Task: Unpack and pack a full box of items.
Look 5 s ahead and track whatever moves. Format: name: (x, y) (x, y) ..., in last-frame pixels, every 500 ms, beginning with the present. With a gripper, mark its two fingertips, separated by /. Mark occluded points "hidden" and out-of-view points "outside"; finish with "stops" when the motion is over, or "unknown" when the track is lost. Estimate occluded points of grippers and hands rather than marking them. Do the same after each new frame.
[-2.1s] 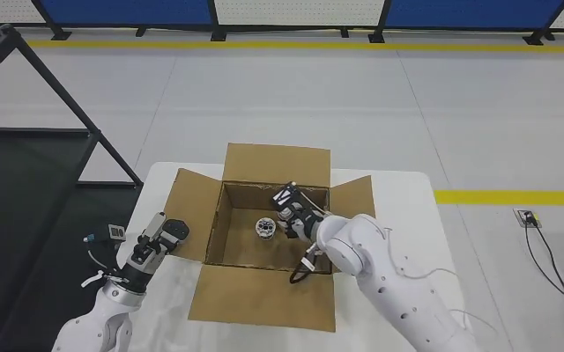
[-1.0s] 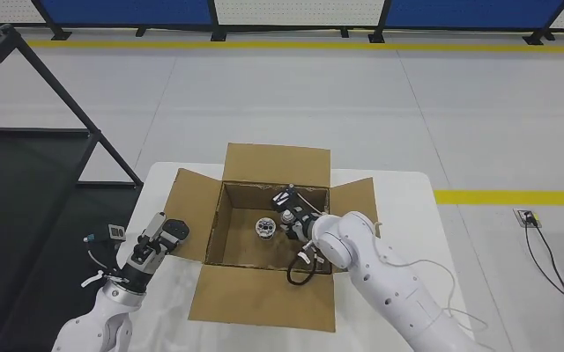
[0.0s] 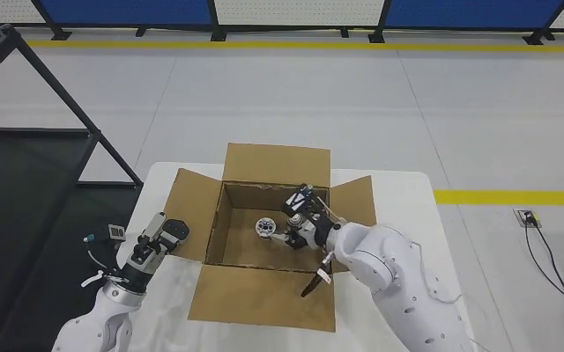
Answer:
robot's left gripper: (181, 223)/(159, 214) (181, 223)/(159, 214) (187, 228)/(166, 218) (192, 227)/(172, 217) (190, 223)/(171, 212) (150, 215)/(119, 206) (151, 216)/(120, 206) (189, 217)/(167, 207) (220, 221)/(209, 212) (232, 223)/(226, 211) (240, 225)/(237, 211)
robot's right gripper: (270, 240)/(306, 203) (271, 243)/(308, 203) (311, 214)/(343, 188) (389, 204)/(396, 201) (363, 213)/(366, 209) (334, 215)/(340, 203) (306, 219)/(315, 208) (299, 222)/(308, 213) (296, 222)/(305, 214) (294, 226)/(303, 218) (287, 247)/(298, 230)

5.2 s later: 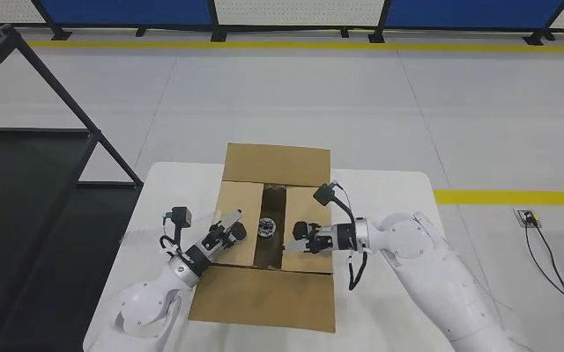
robot's left gripper: (240, 225)/(238, 210) (241, 228)/(240, 212) (234, 221)/(228, 209) (200, 253)/(177, 248) (187, 283)/(173, 270) (203, 300)/(198, 292) (210, 297)/(199, 290) (209, 265)/(184, 256) (211, 237)/(186, 225) (223, 229)/(210, 219) (227, 223)/(218, 211)
robot's right gripper: (284, 249)/(297, 231) (280, 248)/(296, 229) (287, 238)/(298, 219) (309, 220)/(312, 204) (326, 180)/(334, 180) (325, 162)/(342, 170) (326, 160)/(331, 172) (333, 158)/(330, 166) (328, 164)/(324, 166) (321, 179)/(320, 183) (313, 182)/(316, 188)

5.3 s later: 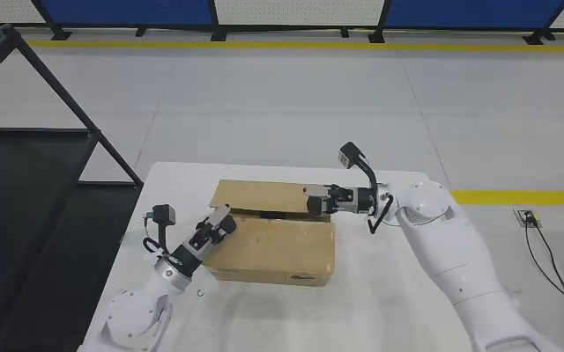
clear tape strip: (167, 229) (167, 229) (167, 229) (167, 229) (167, 229) (167, 229) (167, 230) (163, 226) (158, 215) (160, 212) (163, 222)
robot's left gripper: (229, 218)/(226, 206) (237, 214)/(241, 204) (173, 205)/(155, 190) (158, 218)/(136, 200) (165, 230)/(148, 211) (183, 249)/(169, 222) (193, 235)/(176, 207) (188, 222)/(163, 196) (173, 210)/(138, 185) (179, 204)/(146, 176) (174, 222)/(149, 193)
robot's right gripper: (305, 189)/(309, 203) (303, 197)/(306, 213) (312, 197)/(311, 214) (313, 200)/(313, 217) stops

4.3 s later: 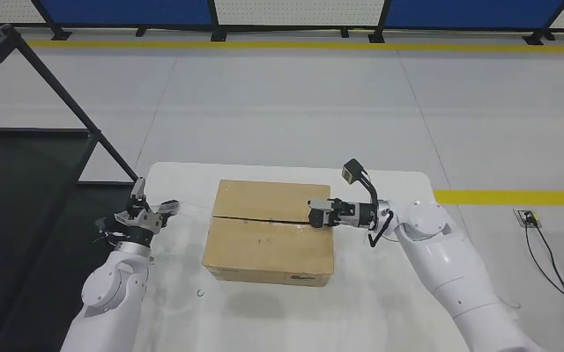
clear tape strip: (159, 209) (160, 216) (167, 231) (165, 232) (166, 227) (166, 220) (167, 213) (162, 200) (160, 196) (159, 190) (165, 187)
robot's left gripper: (174, 203)/(138, 178) (175, 212)/(144, 184) (182, 239)/(163, 206) (179, 239)/(158, 207) (171, 218)/(139, 191) (173, 208)/(140, 180) (185, 211)/(159, 181) (173, 193)/(135, 167) (172, 189)/(131, 166) (173, 181)/(132, 155) (168, 174)/(122, 150)

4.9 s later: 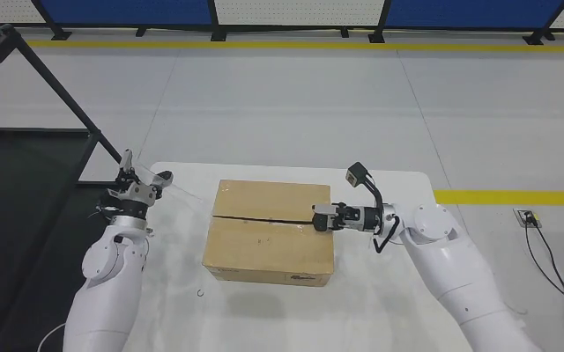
clear tape strip: (166, 187) (161, 191) (159, 191) (158, 192) (160, 190) (174, 187) (199, 185) (221, 188) (234, 190) (243, 191) (254, 191)
robot's left gripper: (168, 174)/(124, 150) (160, 176)/(108, 158) (149, 189)/(92, 176) (149, 177)/(91, 161) (154, 170)/(94, 155) (172, 160)/(115, 145) (208, 155)/(165, 138) (240, 162)/(212, 145) (260, 169)/(242, 154) (275, 177)/(267, 162) (289, 183)/(295, 170)
robot's right gripper: (314, 206)/(315, 219) (314, 206)/(315, 219) (314, 208)/(314, 220) (316, 210)/(315, 222) (317, 208)/(317, 219) (319, 202)/(320, 215) (324, 202)/(323, 216) (328, 201)/(326, 214) (337, 197)/(332, 211) (342, 197)/(335, 211) (348, 197)/(340, 212)

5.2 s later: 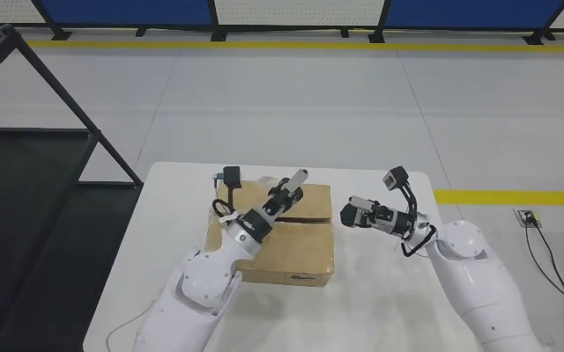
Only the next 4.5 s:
clear tape strip: (258, 192) (265, 201) (272, 211) (278, 218) (278, 219) (278, 219) (273, 219) stops
robot's left gripper: (294, 185)/(304, 171) (307, 188)/(324, 176) (317, 187)/(339, 174) (323, 186)/(346, 174) (322, 185)/(343, 173) (324, 186)/(346, 174) (323, 187)/(345, 175) (288, 165)/(294, 148) (228, 162)/(214, 141) (217, 175)/(203, 154)
robot's right gripper: (351, 198)/(342, 213) (368, 199)/(354, 213) (382, 202)/(365, 215) (386, 202)/(367, 215) (382, 228)/(356, 244) (359, 220)/(343, 239) (341, 230)/(341, 230) (339, 224)/(339, 224) (340, 219)/(340, 219) (339, 213)/(339, 213)

